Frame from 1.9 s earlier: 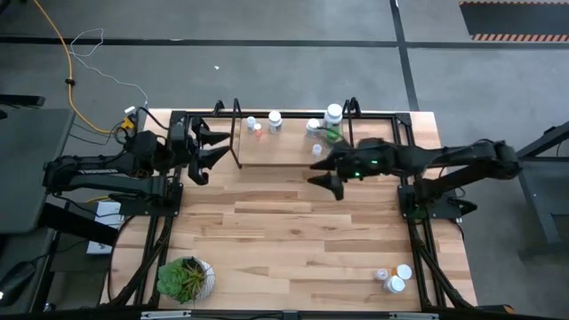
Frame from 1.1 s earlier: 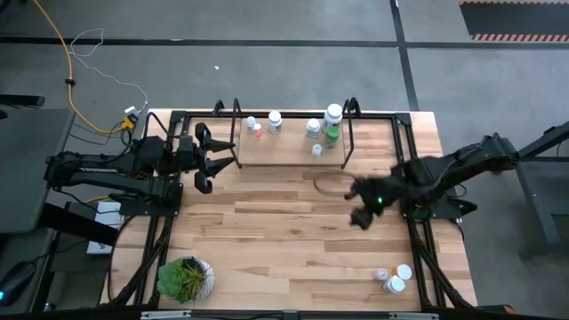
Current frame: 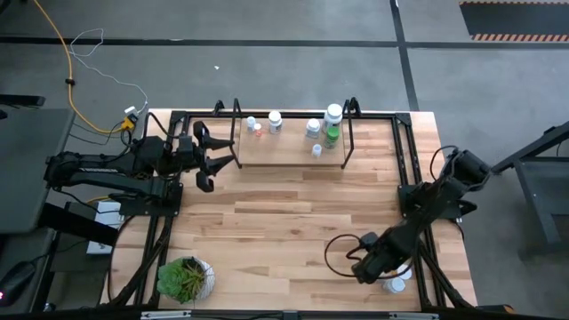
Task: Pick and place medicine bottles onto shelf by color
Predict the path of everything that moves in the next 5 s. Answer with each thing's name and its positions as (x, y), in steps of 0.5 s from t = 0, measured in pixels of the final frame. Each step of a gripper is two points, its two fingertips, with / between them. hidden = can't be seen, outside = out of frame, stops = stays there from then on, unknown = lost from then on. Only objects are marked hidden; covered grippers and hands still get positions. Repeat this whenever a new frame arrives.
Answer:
small translucent white bottle: hidden hidden hidden hidden hidden hidden hidden hidden (303, 152) (309, 180) (308, 183)
robot's right gripper: (372, 275)/(385, 268) (377, 280)/(391, 272) (379, 279)/(390, 273) (372, 275)/(378, 271) (303, 194)/(308, 189) (292, 149)/(297, 145) (296, 148)/(303, 145) (295, 148)/(302, 144) (293, 145)/(303, 139) (290, 147)/(299, 139) (291, 179)/(297, 167)

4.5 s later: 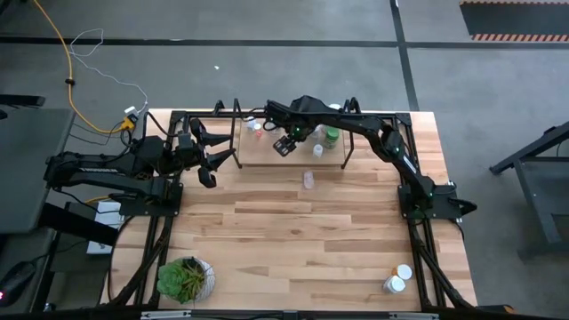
robot's left gripper: (233, 137)/(235, 149) (233, 137)/(235, 148) (232, 137)/(235, 149) (233, 136)/(235, 147) (232, 134)/(235, 144) (232, 134)/(235, 144) (232, 134)/(235, 144) (247, 153)/(249, 164) (275, 169)/(277, 186) (280, 170)/(282, 188) (284, 174)/(284, 191)
robot's right gripper: (290, 147)/(299, 139) (291, 179)/(297, 167) (316, 198)/(324, 188) (321, 201)/(327, 191) (310, 193)/(316, 183) (302, 197)/(308, 187) (296, 196)/(299, 190) (298, 193)/(300, 187) (286, 189)/(287, 181) (279, 191)/(279, 183) (275, 191)/(275, 183)

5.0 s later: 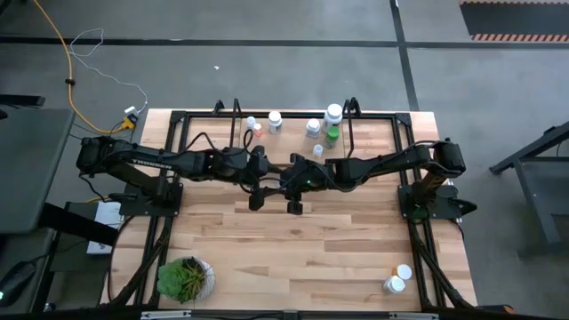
small translucent white bottle: hidden hidden hidden (254, 163) (243, 152) (246, 140) (251, 133) (253, 134) (256, 134) (256, 133) (260, 135)
robot's left gripper: (284, 174)/(284, 191) (283, 177)/(283, 189) (281, 178)/(281, 186) (254, 151)/(255, 158) (235, 144)/(235, 148) (243, 134)/(242, 136) (248, 129)/(247, 130) (256, 132)/(255, 132) stops
robot's right gripper: (275, 191)/(275, 183) (275, 191)/(275, 183) (279, 193)/(281, 181) (299, 203)/(301, 190) (279, 174)/(281, 165) (265, 152)/(267, 147) (266, 139)/(267, 139) stops

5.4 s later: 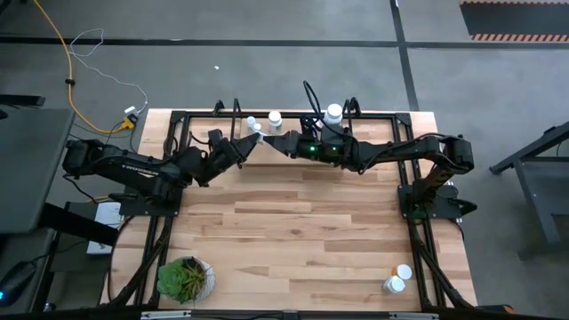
small translucent white bottle: (261, 137) (261, 137) (262, 130) (282, 129) hidden hidden (296, 140) hidden (296, 140) stops
robot's left gripper: (261, 136)/(260, 134) (261, 135)/(260, 134) (254, 124)/(252, 126) (224, 116)/(224, 127) (222, 117)/(224, 128) (222, 117)/(224, 128) (222, 116)/(224, 127) (222, 116)/(224, 127) (224, 119)/(226, 130) (225, 121)/(228, 134) (227, 127)/(229, 141)
robot's right gripper: (263, 137)/(266, 140) (264, 138)/(266, 140) (270, 131)/(271, 132) (286, 133)/(291, 129) (292, 145)/(298, 141) (297, 145)/(302, 141) (295, 145)/(302, 139) (297, 145)/(306, 137) (305, 186)/(310, 176) (299, 189)/(301, 179) (297, 184)/(299, 173)

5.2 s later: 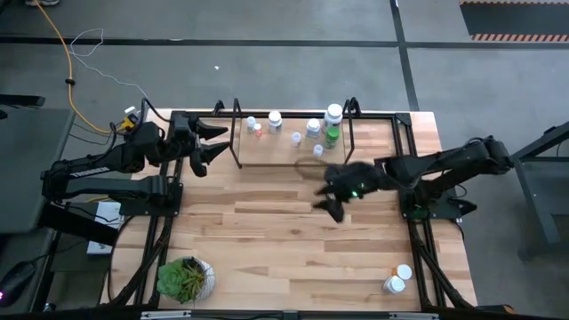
white bottle with blue label: (394, 284) (394, 284) hidden hidden hidden hidden (312, 229) (290, 162) (301, 156) (308, 150) (304, 151)
robot's right gripper: (312, 206)/(315, 196) (373, 273)/(385, 269) (390, 291)/(404, 287) (394, 288)/(407, 283) (392, 288)/(405, 284) (388, 299)/(396, 295) (309, 229)/(315, 225) (297, 161)/(302, 155) (304, 156)/(309, 150) (306, 154)/(313, 147) (301, 153)/(308, 145)

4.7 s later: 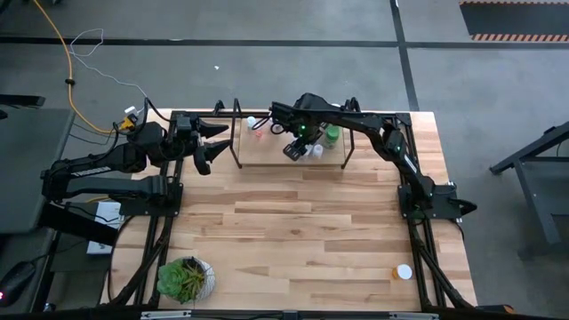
robot's right gripper: (303, 153)/(310, 146) (301, 153)/(308, 144) (292, 145)/(296, 134) (313, 173)/(318, 163) (325, 185)/(329, 177) (333, 219)/(337, 212) (333, 213)/(340, 205) (353, 226)/(365, 214) (387, 266)/(400, 249) (401, 284)/(412, 266) (402, 282)/(411, 267)

